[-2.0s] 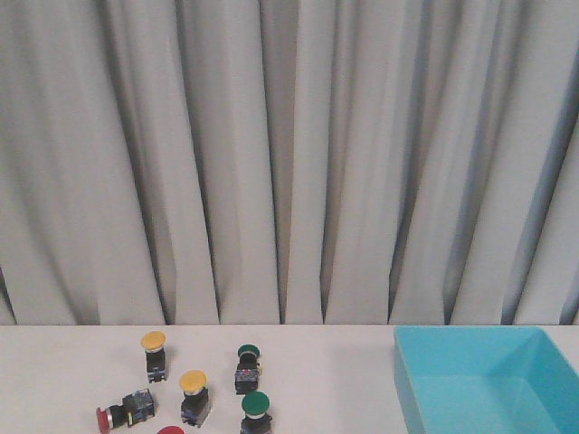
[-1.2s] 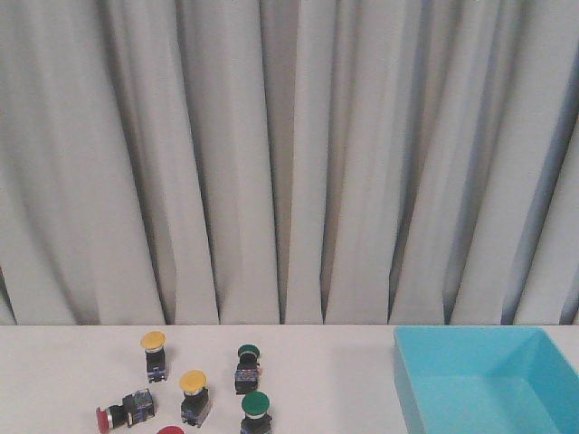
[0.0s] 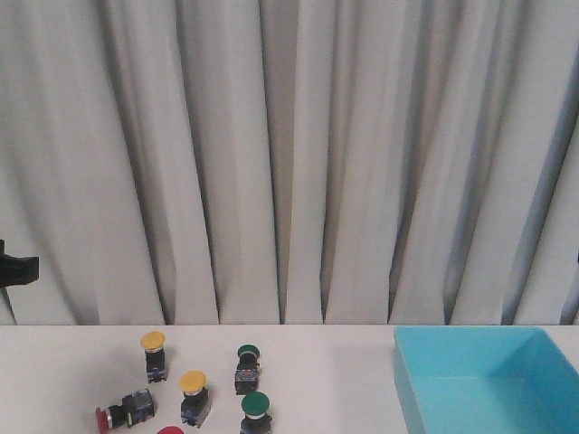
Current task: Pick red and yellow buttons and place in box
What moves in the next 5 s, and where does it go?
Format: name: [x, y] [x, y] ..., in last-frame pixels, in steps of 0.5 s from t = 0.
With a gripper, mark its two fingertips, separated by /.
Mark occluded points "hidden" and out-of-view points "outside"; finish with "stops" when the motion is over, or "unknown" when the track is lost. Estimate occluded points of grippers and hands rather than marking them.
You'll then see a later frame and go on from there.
red mushroom push button: [170, 431] [170, 431] [170, 431] [170, 431] [170, 431] hidden hidden [185, 393] [275, 327] [289, 327] [288, 327]
robot's left gripper: outside outside/[46, 230] [122, 325]/[168, 341] [143, 416]/[187, 428] [148, 429]/outside outside outside [183, 379]/[204, 385] [262, 309]/[278, 314] [282, 309]/[298, 312] [289, 311]/[304, 313]
robot's right gripper: outside [543, 261]/outside [544, 288]/outside [547, 292]/outside [547, 294]/outside [549, 301]/outside [550, 305]/outside [456, 316]/[501, 269] [323, 400]/[348, 329] [307, 380]/[335, 311] [299, 363]/[332, 299]

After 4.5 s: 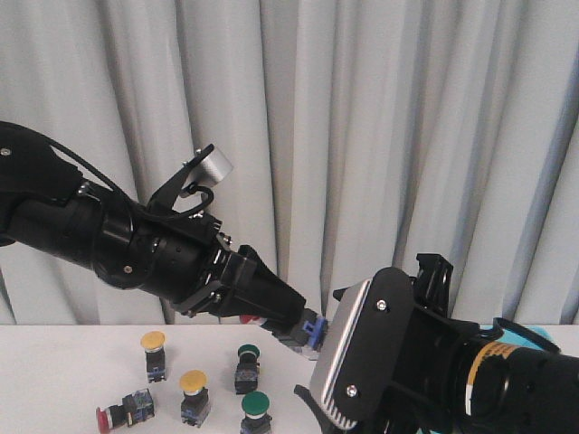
red mushroom push button: [289, 327] [288, 327] [288, 327] [287, 326] [286, 325] [285, 324] [341, 282] [437, 293] hidden [451, 415] [451, 415]
robot's left gripper: [282, 309]/[297, 312] [289, 311]/[304, 313] [298, 308]/[312, 311] [295, 310]/[309, 313] [289, 301]/[313, 307] [278, 245]/[311, 247] [174, 167]/[214, 175] [134, 219]/[175, 233] [125, 222]/[166, 238] [125, 222]/[166, 238] [132, 255]/[172, 270]
robot's right gripper: [307, 380]/[335, 312] [299, 363]/[333, 299] [297, 364]/[310, 338] [296, 363]/[309, 337] [296, 365]/[310, 339] [296, 365]/[310, 339] [319, 351]/[334, 328] [462, 324]/[481, 316] outside outside [453, 394]/[489, 386]

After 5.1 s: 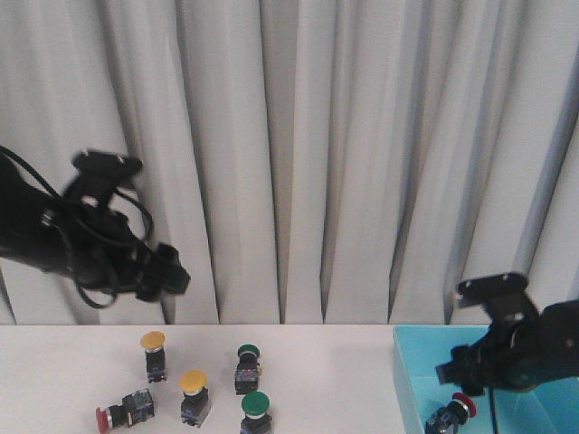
yellow mushroom push button: [194, 398] [194, 398] [194, 398] [194, 398] [194, 398] [195, 394] [218, 307] [302, 290] [335, 281] [340, 273] [342, 263]
robot's left gripper: [141, 277]/[181, 289] [167, 357]/[203, 367] [178, 366]/[212, 374] [179, 383]/[213, 391] [183, 390]/[209, 396] [190, 383]/[208, 387] [208, 298]/[228, 300] [290, 254]/[311, 254] [325, 262]/[346, 263] [322, 245]/[344, 246] [323, 240]/[345, 240]
robot's right gripper: [458, 375]/[496, 368] [502, 282]/[549, 278] [493, 297]/[539, 291] [484, 295]/[529, 289] [484, 295]/[529, 289] [484, 296]/[529, 288] [425, 283]/[454, 249] [346, 303]/[364, 250] [326, 300]/[347, 249] [327, 295]/[350, 246] [328, 284]/[344, 254]

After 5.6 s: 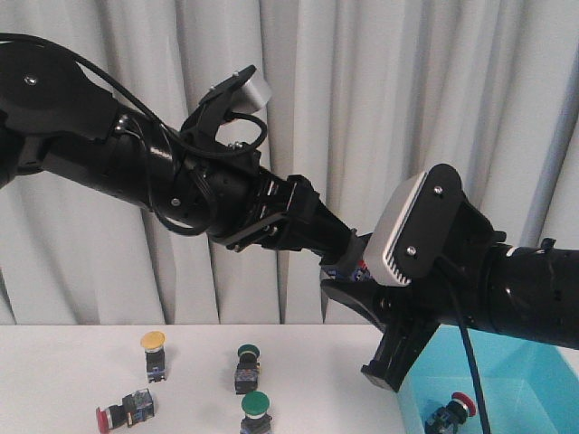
yellow mushroom push button: [344, 259] [397, 242] [451, 225] [491, 243] [482, 363] hidden hidden hidden hidden [498, 432] [498, 432]
robot's left gripper: [309, 239]/[340, 242] [268, 157]/[309, 158] outside/[24, 64] outside outside outside outside outside [5, 147]/[5, 147] [15, 153]/[15, 153] outside
robot's right gripper: [328, 284]/[344, 255] [328, 284]/[345, 254] [366, 220]/[391, 201] [488, 300]/[513, 298] [475, 422]/[497, 419] outside outside [547, 234]/outside outside stops

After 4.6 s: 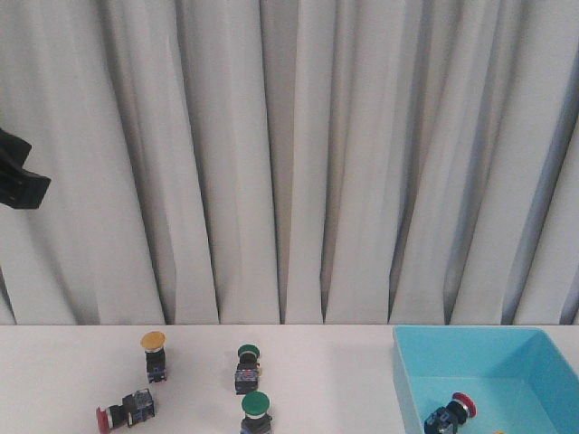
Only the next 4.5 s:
robot's left gripper: [14, 153]/[14, 153] outside outside outside outside stops

